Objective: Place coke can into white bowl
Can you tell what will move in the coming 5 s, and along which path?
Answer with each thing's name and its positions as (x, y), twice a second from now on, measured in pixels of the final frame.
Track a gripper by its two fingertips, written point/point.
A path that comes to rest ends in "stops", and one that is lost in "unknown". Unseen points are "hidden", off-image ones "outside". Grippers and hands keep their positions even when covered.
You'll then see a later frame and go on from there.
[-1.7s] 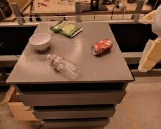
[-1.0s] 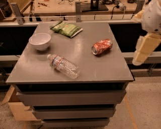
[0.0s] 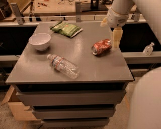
red coke can: (102, 47) (102, 47) (102, 47) (102, 48) (101, 48) (100, 37) (97, 33) (89, 32) (78, 31) (70, 30) (61, 27)
robot gripper: (115, 49)/(102, 25) (113, 53)/(101, 32) (112, 57)/(101, 38) (110, 59)/(101, 43) (107, 54)/(102, 44) (106, 44)/(101, 34) (102, 40)/(98, 30) (95, 39)/(91, 29) (85, 39)/(82, 29) (77, 38)/(73, 28) (69, 35)/(64, 25)

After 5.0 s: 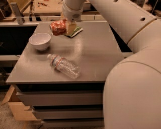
red coke can: (61, 27) (56, 27) (52, 29) (48, 31) (45, 33) (42, 34) (41, 33) (40, 33) (39, 32) (39, 32) (38, 33)
robot gripper: (69, 35)/(64, 25) (64, 34)/(59, 25) (60, 35)/(54, 26) (57, 36)/(51, 28) (53, 38)/(47, 29) (51, 39)/(45, 30) (50, 38)/(43, 30) (49, 37)/(42, 29) (49, 36)/(42, 28) (49, 36)/(41, 27) (51, 38)/(39, 27)

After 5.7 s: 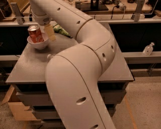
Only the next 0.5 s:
robot gripper: (53, 41)/(37, 27) (56, 41)/(40, 26)

